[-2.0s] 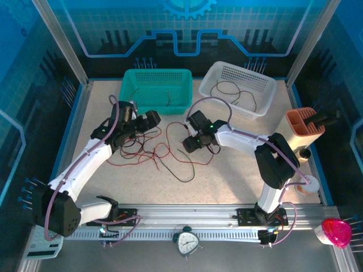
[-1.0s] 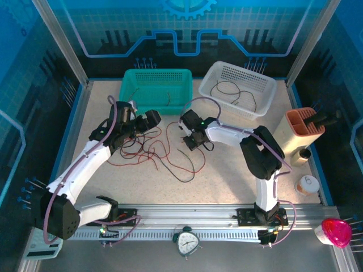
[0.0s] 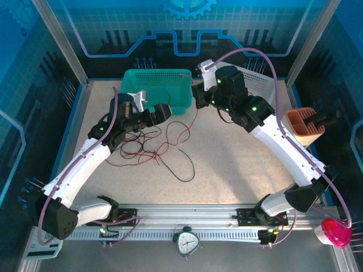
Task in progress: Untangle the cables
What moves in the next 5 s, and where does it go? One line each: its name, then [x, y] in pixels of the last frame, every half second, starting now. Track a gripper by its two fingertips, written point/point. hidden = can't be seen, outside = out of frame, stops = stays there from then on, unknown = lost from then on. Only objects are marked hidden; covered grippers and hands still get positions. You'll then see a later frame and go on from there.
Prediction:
red cable: [180, 125] [179, 115] [179, 113] [179, 113] [179, 115] [179, 112] [178, 107] [174, 88] [171, 77] [168, 72] [168, 71]
black cable: [172, 164] [172, 164] [172, 164] [172, 164] [172, 164] [172, 164] [172, 163] [173, 152] [168, 142] [164, 136] [166, 132]
red cable: [169, 139] [169, 139] [169, 139] [169, 139] [169, 139] [169, 139] [169, 139] [171, 136] [171, 133] stops
robot's left gripper: [156, 116]/[170, 111] [168, 106]/[181, 104] [166, 85]/[177, 84] [166, 64]/[172, 63] [177, 58]/[182, 57] [183, 58]/[184, 58] [183, 44]/[183, 44] [166, 2]/[166, 2] outside outside outside
robot's right gripper: [193, 87]/[194, 87] [192, 73]/[192, 73] [190, 69]/[191, 69] [189, 71]/[189, 70] [187, 73]/[187, 73] [186, 76]/[186, 76] [185, 82]/[199, 76] [203, 92]/[220, 87] [194, 119]/[209, 113] [184, 138]/[198, 130] [180, 146]/[191, 137]

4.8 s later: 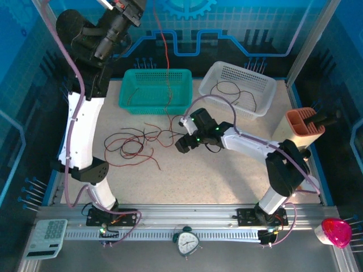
red cable: [167, 72] [169, 70] [172, 68] [165, 67] [167, 63] [167, 58] [170, 53] [166, 60] [168, 64] [171, 68] [170, 75]
black cable: [164, 136] [170, 127] [176, 118] [182, 110] [192, 109] [203, 106] [213, 97] [201, 92] [198, 90] [196, 88] [196, 86]
robot's left gripper: outside outside outside outside outside outside outside outside outside outside [148, 46]/[148, 46]
robot's right gripper: [179, 145]/[191, 135] [183, 139]/[186, 137] [189, 124]/[189, 124] [197, 115]/[197, 115] [207, 120]/[207, 120] [222, 116]/[222, 116] [228, 107]/[229, 107] [214, 97]/[215, 97] [208, 80]/[208, 80] [204, 81]/[204, 81] [200, 93]/[201, 93]

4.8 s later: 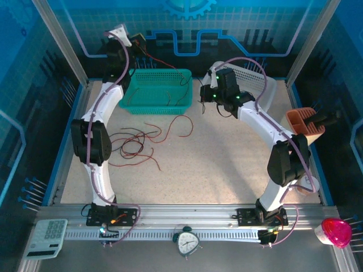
red cable: [172, 71] [166, 81] [162, 92] [162, 96] stops
black cable: [195, 87] [197, 84] [208, 84] [221, 82] [229, 81] [236, 82] [238, 83] stops
robot's left gripper: [140, 35]/[140, 35] [154, 57]/[155, 57] [150, 72]/[150, 72] [147, 83]/[154, 83] [141, 84]/[157, 83] [135, 80]/[153, 77] [135, 96]/[152, 92] [138, 102]/[154, 97] [143, 102]/[159, 97] [148, 102]/[164, 97] [141, 93]/[158, 88]
robot's right gripper: [202, 91]/[202, 91] [199, 92]/[199, 92] [214, 85]/[214, 85] [220, 80]/[220, 80] [228, 72]/[228, 72] [235, 69]/[236, 69] [244, 70]/[244, 70] [245, 71]/[245, 71] stops

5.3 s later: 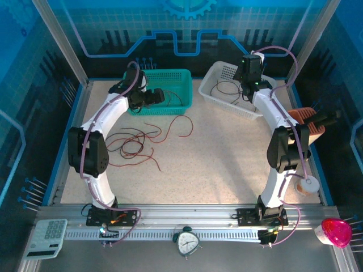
black cable: [240, 83] [240, 83] [240, 83] [240, 83] [240, 86] [240, 86] [242, 89] [242, 93] [241, 95] [234, 94] [234, 94]
robot's left gripper: [143, 103]/[161, 98] [147, 108]/[164, 103] [148, 104]/[165, 99] [150, 99]/[167, 94] [148, 92]/[165, 86] [146, 93]/[164, 87] [146, 94]/[163, 88] [146, 95]/[163, 89] [142, 95]/[160, 89] [139, 104]/[157, 98] [136, 126]/[154, 119]
robot's right gripper: [246, 71]/[246, 71] [246, 71]/[246, 71] [245, 72]/[245, 72] [244, 74]/[245, 74] [241, 84]/[241, 84] [241, 79]/[241, 79] [243, 95]/[243, 95] [246, 91]/[247, 91] [248, 101]/[253, 103] [247, 84]/[260, 91] [212, 89]/[225, 93]

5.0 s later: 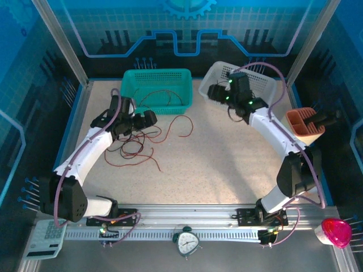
red cable: [168, 129] [168, 129] [168, 129] [168, 129] [169, 124] [169, 119] [170, 112] [173, 106] [176, 98] [176, 86] [175, 73]
robot's left gripper: [136, 126]/[154, 119] [138, 128]/[155, 121] [138, 129]/[155, 122] [139, 129]/[156, 121] [139, 128]/[156, 121] [138, 112]/[156, 105] [142, 106]/[159, 102] [152, 101]/[165, 100] [164, 93]/[171, 93] [170, 81]/[170, 81] [169, 56]/[169, 56]
robot's right gripper: [212, 90]/[224, 94] [194, 129]/[203, 128] [191, 130]/[199, 129] [190, 132]/[196, 131] [193, 132]/[194, 132] [191, 112]/[191, 112] [188, 104]/[189, 104] [188, 94]/[189, 94] [190, 91]/[190, 91] [196, 92]/[197, 92] [201, 99]/[213, 100]

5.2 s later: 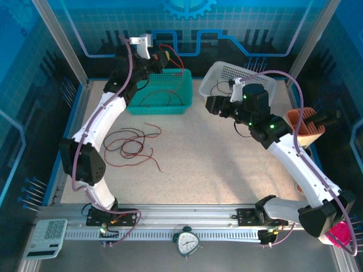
red cable: [175, 68] [171, 69] [160, 79] [160, 91] [164, 95] stops
coiled black cable: [130, 143] [130, 143] [130, 143] [130, 143] [130, 143] [130, 143] [130, 143] [130, 143] [130, 143] [131, 141] [140, 131]
looped red cable: [134, 148] [134, 148] [134, 148] [134, 148] [134, 148] [134, 148] [134, 148] [134, 148] [134, 148] [135, 148] [140, 143]
robot's left gripper: [167, 53]/[167, 53] [166, 55]/[166, 55] [150, 75]/[150, 75] [139, 90]/[146, 88] [138, 86]/[148, 83] [133, 101]/[146, 96] [152, 127]/[164, 127] [151, 131]/[162, 133] [153, 132]/[161, 133] [157, 134]/[157, 134] [160, 106]/[160, 106]
robot's right gripper: [207, 99]/[219, 100] [213, 106]/[225, 106] [214, 108]/[227, 108] [212, 108]/[225, 108] [210, 108]/[222, 107] [194, 120]/[205, 119] [190, 126]/[202, 124] [191, 124]/[203, 123] stops

